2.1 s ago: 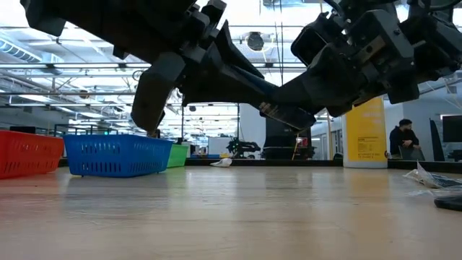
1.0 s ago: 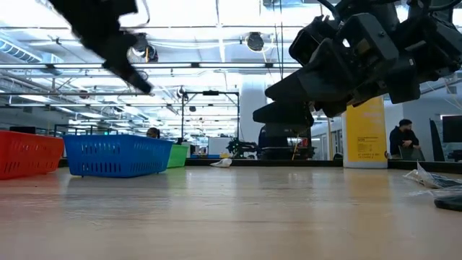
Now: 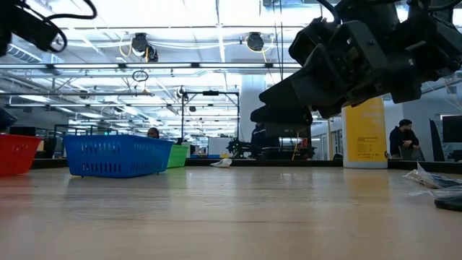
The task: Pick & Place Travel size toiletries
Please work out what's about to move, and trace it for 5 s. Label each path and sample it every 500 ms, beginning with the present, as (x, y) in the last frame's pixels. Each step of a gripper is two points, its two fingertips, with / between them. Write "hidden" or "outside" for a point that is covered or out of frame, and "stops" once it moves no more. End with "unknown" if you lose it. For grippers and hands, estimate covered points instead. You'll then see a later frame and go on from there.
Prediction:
dark toiletry tube: (4, 118) (7, 126) hidden hidden hidden hidden hidden hidden hidden hidden hidden
red plastic basket: (12, 155) (12, 155) (17, 155) (17, 155) (17, 155) (22, 155) (30, 155) stops
black comb in clear wrapper: (453, 201) (453, 201) (453, 201) (453, 201) (453, 201) (453, 201) (453, 201) (453, 201) (453, 201) (382, 191) (369, 188)
robot's left gripper: outside outside outside outside outside (40, 151)/(42, 151) (86, 138)/(88, 139) (119, 99)/(120, 99) (210, 39)/(210, 38) (250, 88)/(251, 87) (297, 106)/(297, 106)
robot's right gripper: (263, 101)/(256, 117) (263, 101)/(256, 117) (263, 101)/(256, 117) (264, 102)/(256, 118) (263, 100)/(256, 117) (263, 100)/(256, 117) (263, 101)/(256, 117) (330, 95)/(306, 111) outside (310, 152)/(309, 152) (343, 117)/(341, 119)

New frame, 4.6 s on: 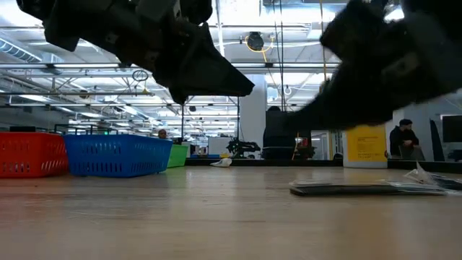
black comb in clear wrapper: (368, 188) (369, 188) (370, 188) (366, 179) (348, 181) (347, 182) (347, 183) (346, 183) (345, 181) (346, 176) (351, 168)
robot's left gripper: (254, 88)/(254, 88) (319, 127)/(319, 127) (348, 212)/(349, 212) (336, 216)/(337, 216) (327, 178)/(328, 178) (323, 126)/(324, 125) (330, 151)/(331, 151) (325, 202)/(326, 202) (325, 227)/(326, 227) (321, 194)/(322, 194) (326, 175)/(327, 175)
robot's right gripper: (288, 125)/(287, 125) (360, 125)/(355, 131) (401, 167)/(384, 190) (400, 184)/(387, 202) (366, 163)/(366, 164) (354, 148)/(353, 148) (350, 149)/(346, 161) (362, 162)/(360, 176) (362, 173)/(359, 187) (374, 177)/(361, 186) (368, 170)/(350, 181)

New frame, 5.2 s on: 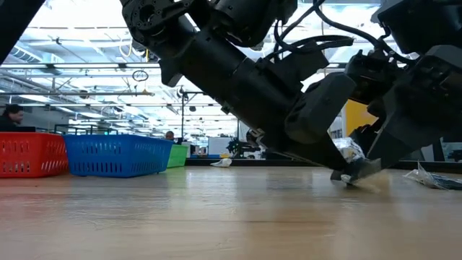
black comb in clear wrapper: (354, 167) (354, 169) (362, 175) (351, 179) (357, 177) (352, 170) (332, 150) (318, 120) (303, 90) (306, 92) (308, 86)
robot's left gripper: (341, 164)/(342, 164) (342, 162)/(343, 162) (351, 163)/(352, 163) (327, 125)/(328, 124) (326, 195)/(327, 195) (331, 200)/(332, 200) (264, 110)/(265, 109) (229, 50)/(230, 49) (265, 58)/(269, 35) (294, 72)/(308, 52) (301, 55)/(304, 50)
robot's right gripper: (364, 167)/(347, 180) (360, 164)/(354, 183) (396, 166)/(388, 195) (390, 178)/(390, 202) (382, 185)/(385, 205) (386, 192)/(386, 202) (337, 158)/(337, 159) (311, 109)/(311, 109) (311, 90)/(311, 90) stops

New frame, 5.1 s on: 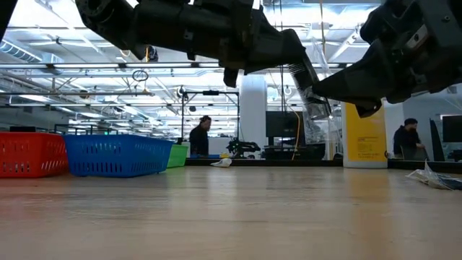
black comb in clear wrapper: (308, 85) (305, 95) (306, 102) (327, 120) (300, 94) (310, 102) (334, 131) (346, 165) (360, 184) (378, 179) (383, 167)
robot's left gripper: (304, 52)/(305, 50) (305, 63)/(305, 63) (304, 69)/(304, 69) (331, 92)/(331, 92) (300, 67)/(301, 63) (304, 75)/(306, 71) (303, 86)/(305, 72) (295, 98)/(292, 72) (338, 205)/(339, 204) (334, 227)/(335, 227) (317, 201)/(319, 200)
robot's right gripper: (313, 91)/(313, 91) (312, 88)/(311, 92) (311, 86)/(309, 97) (310, 92)/(307, 97) (309, 82)/(306, 89) (313, 86)/(309, 93) (320, 95)/(312, 108) (351, 137)/(340, 158) (370, 160)/(362, 180) (388, 171)/(379, 188) (385, 190)/(384, 190)

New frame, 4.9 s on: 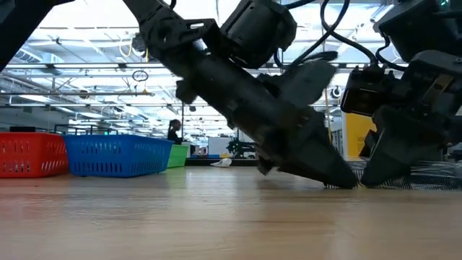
black comb in clear wrapper: (393, 176) (341, 132) (328, 111) (328, 114) (257, 121) (119, 77) (113, 134) hidden hidden hidden hidden
robot's left gripper: (333, 210)/(335, 210) (274, 102)/(275, 101) (293, 65)/(305, 61) (296, 93)/(301, 91) (236, 104)/(237, 105) (115, 67)/(115, 67) (113, 124)/(114, 125) (106, 137)/(113, 140) (151, 101)/(161, 94) (199, 30)/(191, 13) (258, 54)/(258, 44)
robot's right gripper: (388, 194)/(387, 195) (316, 126)/(316, 126) (307, 107)/(307, 107) (307, 107)/(306, 107) (307, 101)/(303, 113) (303, 100)/(302, 111) (303, 98)/(301, 110) (304, 101)/(302, 112) (336, 94)/(330, 100) (444, 140)/(443, 141) (380, 180)/(380, 180)

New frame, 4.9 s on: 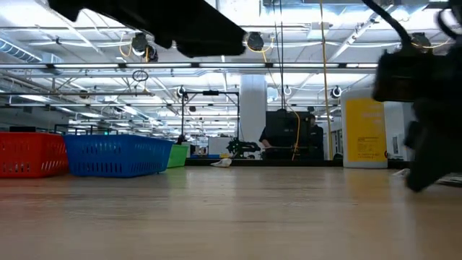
black comb in clear wrapper: (437, 178) (437, 178) (423, 182) (392, 194) (362, 206) (356, 193) (357, 189) (359, 188) (368, 188) (380, 190) (385, 188)
robot's left gripper: (246, 48)/(244, 36) (272, 77)/(276, 73) (277, 79)/(278, 70) (281, 67)/(282, 65) (300, 112)/(300, 112) (271, 197)/(271, 197) (318, 123)/(318, 123) (321, 196)/(321, 196) (306, 153)/(306, 153) (337, 191)/(337, 191) (340, 219)/(340, 219)
robot's right gripper: (412, 186)/(411, 186) (421, 152)/(421, 152) (419, 175)/(419, 175) (332, 185)/(332, 185) (368, 144)/(368, 144) (376, 185)/(376, 185) (376, 132)/(376, 132) (405, 185)/(405, 185) (418, 123)/(418, 123) (383, 170)/(349, 151) (378, 186)/(349, 158)

